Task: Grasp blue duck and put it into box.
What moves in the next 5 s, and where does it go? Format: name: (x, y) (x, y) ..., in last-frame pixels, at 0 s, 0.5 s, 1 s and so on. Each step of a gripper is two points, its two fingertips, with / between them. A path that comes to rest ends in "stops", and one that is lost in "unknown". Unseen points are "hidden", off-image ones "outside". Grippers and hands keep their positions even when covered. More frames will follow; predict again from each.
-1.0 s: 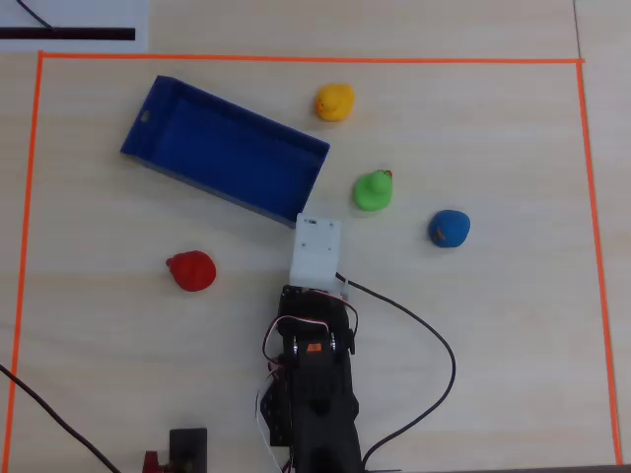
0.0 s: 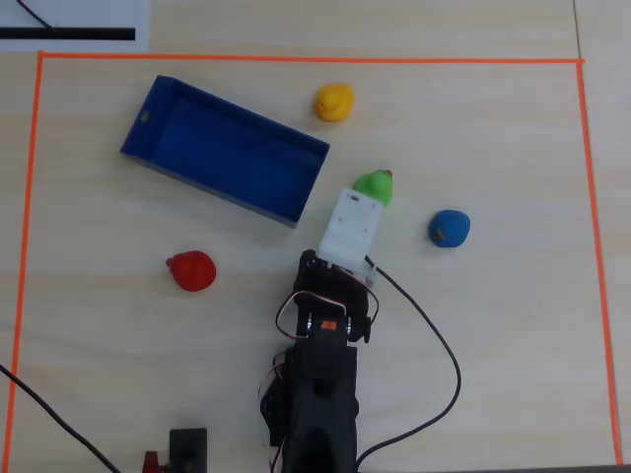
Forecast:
blue rubber duck: (450, 229) (450, 229) (450, 229) (450, 229) (450, 229) hidden hidden hidden hidden (245, 171) (243, 154)
gripper: (330, 262)/(317, 256) (468, 196)/(436, 169) (524, 203)/(494, 169) (503, 227)/(475, 196) (474, 233)/(446, 204) (464, 235)/(447, 218) (441, 228)/(438, 224) (308, 173)/(304, 170) (221, 141)/(217, 138) (274, 158)/(243, 138) (315, 240)/(315, 240)

